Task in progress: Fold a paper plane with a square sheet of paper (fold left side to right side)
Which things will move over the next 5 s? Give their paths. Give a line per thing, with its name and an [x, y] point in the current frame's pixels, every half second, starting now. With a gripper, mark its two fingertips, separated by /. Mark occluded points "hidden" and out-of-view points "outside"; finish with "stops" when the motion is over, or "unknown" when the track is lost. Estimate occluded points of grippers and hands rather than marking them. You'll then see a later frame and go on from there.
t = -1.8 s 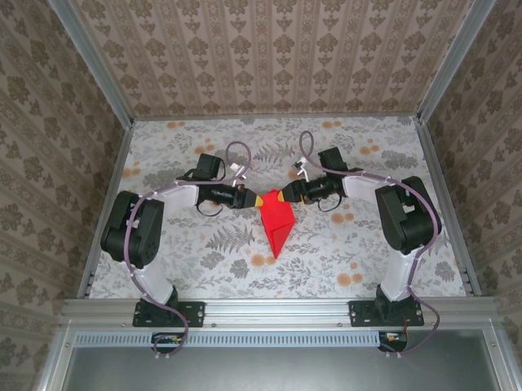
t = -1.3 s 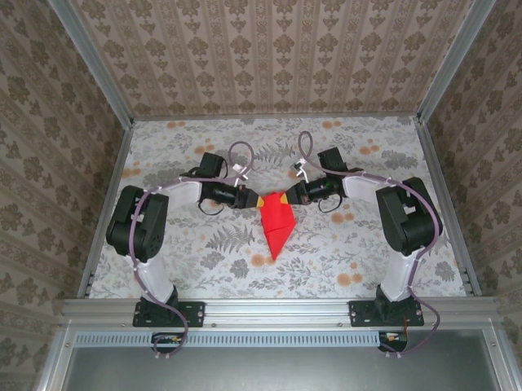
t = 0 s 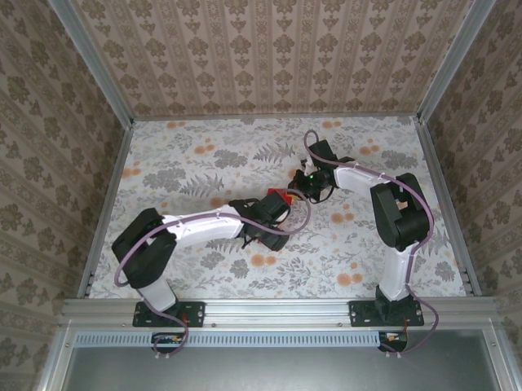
red paper: [276, 214] [273, 211] [275, 211] [282, 207] [288, 201] stops
robot's left gripper: [263, 227]/[279, 240] [270, 224]/[280, 234] [274, 230]/[274, 230] [277, 226]/[277, 226] [285, 213]/[286, 213] [290, 216]/[290, 216] stops
robot's right gripper: [288, 195]/[288, 195] [288, 196]/[288, 196] [285, 194]/[290, 196] [304, 177]/[322, 184] [298, 197]/[314, 204] [294, 197]/[307, 203] [297, 195]/[311, 202] [305, 193]/[319, 201] [297, 200]/[308, 207] [292, 197]/[301, 204] [293, 199]/[300, 204]

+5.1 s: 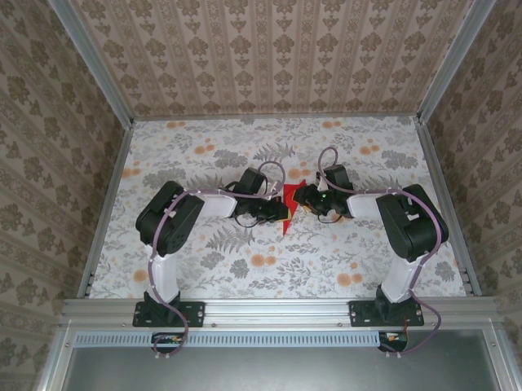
robot's left gripper: [289, 217]/[289, 217] [287, 219]/[290, 218] [283, 212]/[289, 210] [284, 207]/[291, 204] [284, 202]/[284, 202] stops
robot's right gripper: [293, 199]/[300, 204] [293, 199]/[301, 204] [293, 199]/[301, 204] [293, 199]/[301, 204] [293, 198]/[302, 204] [293, 183]/[304, 191] [291, 183]/[301, 191] [289, 185]/[300, 192] [289, 185]/[299, 193] [288, 184]/[301, 193] [298, 180]/[302, 182]

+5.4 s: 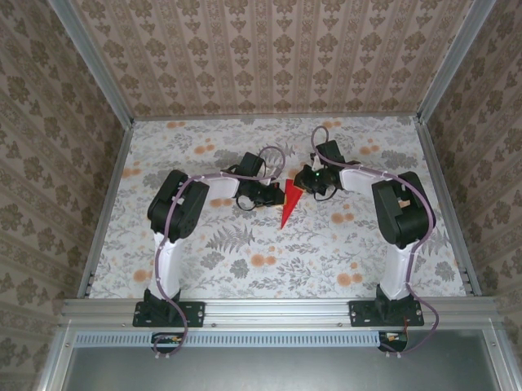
robot's left gripper: [285, 203]/[285, 203] [286, 204]/[286, 204] [286, 204]/[286, 204] [279, 200]/[285, 199] [288, 202]/[292, 201] [290, 215]/[293, 214] [288, 218]/[292, 217] stops
robot's right gripper: [294, 185]/[297, 186] [295, 190]/[297, 191] [299, 194]/[299, 195] [300, 195]/[300, 195] [300, 195]/[300, 195] [299, 195]/[300, 195] [299, 195]/[300, 195] [301, 193]/[301, 193] [294, 198]/[294, 198] [289, 200]/[290, 200] [294, 203]/[294, 204]

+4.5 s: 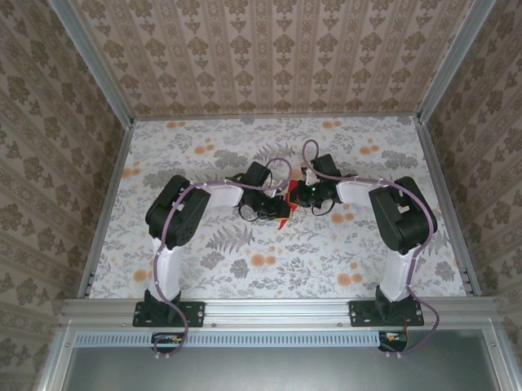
robot's left gripper: [288, 219]/[290, 218] [288, 219]/[290, 218] [288, 219]/[290, 219] [287, 219]/[289, 219] [287, 219]/[289, 219] [287, 219]/[289, 219] [287, 219]/[289, 219] [288, 218]/[290, 218] [286, 226]/[289, 226] [285, 227]/[287, 227] [275, 232]/[276, 232]
robot's right gripper: [289, 200]/[289, 200] [293, 203]/[293, 204] [301, 198]/[301, 198] [312, 190]/[312, 191] [323, 183]/[323, 183] [325, 174]/[325, 174] [298, 197]/[298, 197] stops

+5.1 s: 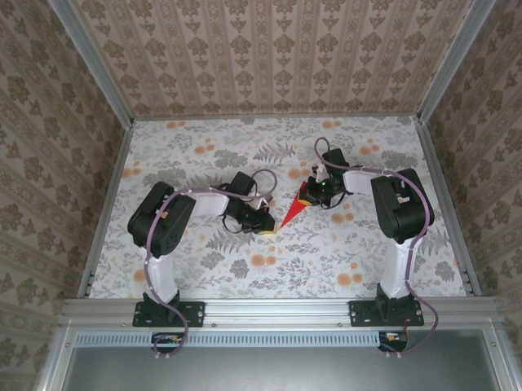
red paper: [298, 201] [298, 201] [298, 202] [300, 203] [299, 205] [294, 207] [291, 208] [298, 219] [297, 220] [297, 218] [299, 201]
robot's left gripper: [274, 232]/[275, 232] [291, 216]/[292, 216] [287, 224]/[288, 224] [282, 227]/[283, 227] [268, 202]/[274, 202] [251, 200]/[259, 200] [242, 194]/[250, 193] [241, 193]/[249, 192] [231, 191]/[242, 189] [229, 193]/[240, 191] [226, 192]/[238, 190]
robot's right gripper: [299, 201]/[299, 201] [299, 201]/[299, 201] [299, 201]/[300, 201] [307, 192]/[309, 193] [314, 178]/[326, 185] [296, 202]/[309, 211] [293, 203]/[293, 203] [308, 219]/[320, 224] [293, 229]/[308, 229] [290, 234]/[299, 234] [295, 215]/[295, 215]

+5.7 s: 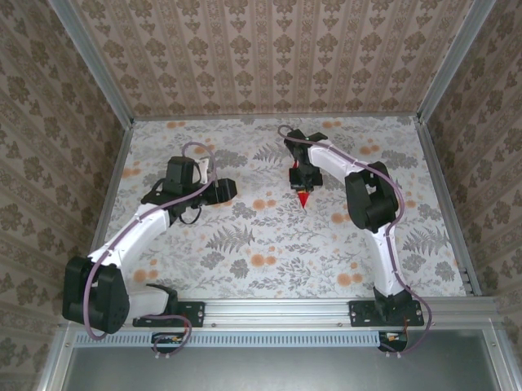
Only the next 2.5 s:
robot's left gripper: [219, 191]/[235, 188] [219, 192]/[235, 189] [208, 189]/[225, 184] [161, 189]/[186, 185] [159, 197]/[184, 196] [165, 189]/[192, 191]
robot's right gripper: [302, 191]/[304, 191] [299, 193]/[308, 193] [308, 178]/[327, 176] [362, 190]/[392, 197] [359, 182]/[388, 185] [349, 179]/[377, 180]

